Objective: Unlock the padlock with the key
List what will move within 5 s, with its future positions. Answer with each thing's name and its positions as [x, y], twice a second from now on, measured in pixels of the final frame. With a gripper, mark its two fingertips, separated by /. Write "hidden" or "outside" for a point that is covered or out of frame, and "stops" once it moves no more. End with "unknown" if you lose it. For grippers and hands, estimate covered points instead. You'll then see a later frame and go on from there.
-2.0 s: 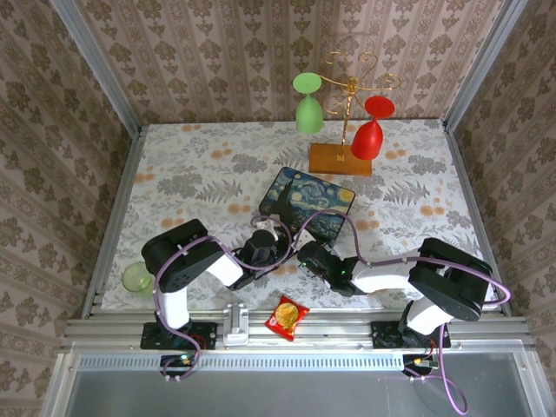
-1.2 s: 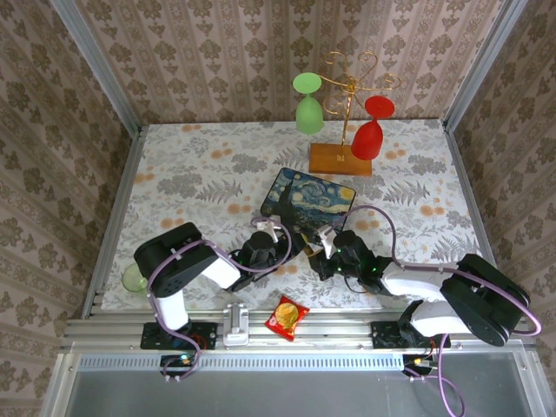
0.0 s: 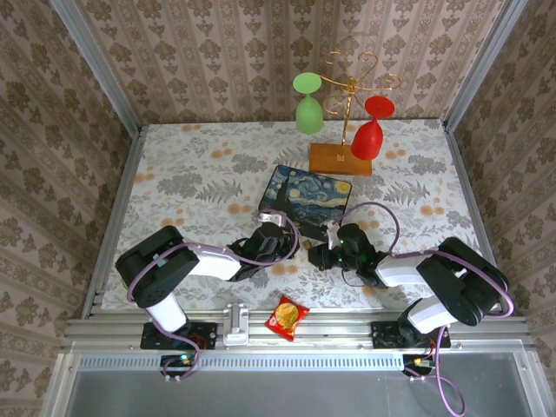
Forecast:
brass padlock: [306, 242] [304, 241] [302, 241] [301, 240] [300, 238] [300, 238] [301, 238] [304, 237] [306, 237] [308, 237] [317, 229]
small key: hidden hidden [304, 253] [304, 252] [302, 251] [301, 253] [301, 253] [302, 252] [302, 249] [301, 246] [312, 238]
robot's left gripper: [293, 239]/[297, 238] [291, 238]/[296, 238] [288, 241]/[295, 241] [269, 225]/[281, 225] [260, 221]/[273, 223] [259, 223]/[272, 225] [262, 204]/[276, 207] [283, 193]/[295, 201] [289, 196]/[297, 201] stops
robot's right gripper: [308, 252]/[311, 251] [306, 250]/[311, 248] [310, 251]/[321, 249] [308, 238]/[320, 238] [297, 238]/[307, 236] [297, 237]/[303, 236] [299, 236]/[300, 235] [306, 235]/[306, 235] [308, 232]/[308, 232] [310, 230]/[310, 230] [318, 226]/[318, 227]

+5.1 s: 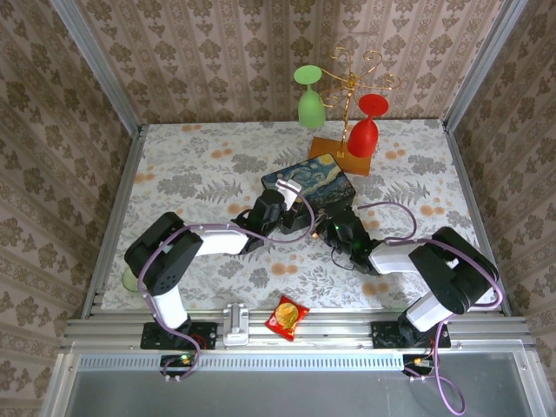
Starry Night tin box: [308, 193] [308, 192] [310, 193] [311, 192] [311, 191] [311, 190] [310, 189] [307, 189] [300, 190] [296, 191] [296, 192]
brass padlock: [320, 227] [319, 225] [318, 226] [318, 226] [320, 225] [322, 224] [327, 222] [340, 220] [350, 229] [360, 236] [365, 245]
small key: [314, 236] [313, 234] hidden hidden hidden hidden hidden hidden [345, 237] [357, 242] hidden
robot's left gripper: [290, 197]/[297, 201] [282, 195]/[299, 205] [290, 191]/[308, 215] [293, 199]/[305, 219] [297, 203]/[305, 219] [300, 206]/[306, 218] [301, 207]/[305, 218] [292, 208]/[296, 218] [276, 206]/[284, 219] [255, 209]/[269, 228] [252, 204]/[269, 223]
robot's right gripper: [321, 224]/[321, 225] [319, 224]/[319, 225] [320, 225]/[320, 225] [320, 225]/[320, 225] [322, 223]/[322, 223] [327, 220]/[327, 220] [333, 215]/[333, 215] [343, 213]/[343, 214] [347, 211]/[347, 211] [367, 228]/[367, 228] [376, 245]/[377, 245]

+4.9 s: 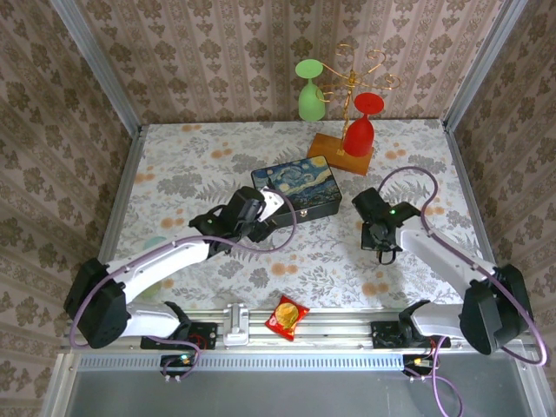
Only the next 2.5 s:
brass padlock: [367, 243] [360, 253] [355, 255] stops
robot's left gripper: [252, 202]/[270, 221] [253, 209]/[270, 227] [251, 209]/[271, 230] [241, 209]/[268, 222] [222, 202]/[253, 207] [166, 201]/[198, 200]
robot's right gripper: [379, 242]/[380, 242] [361, 246]/[361, 246] [353, 247]/[355, 247] [348, 243]/[361, 244] [345, 220]/[376, 225] [374, 193]/[406, 196]

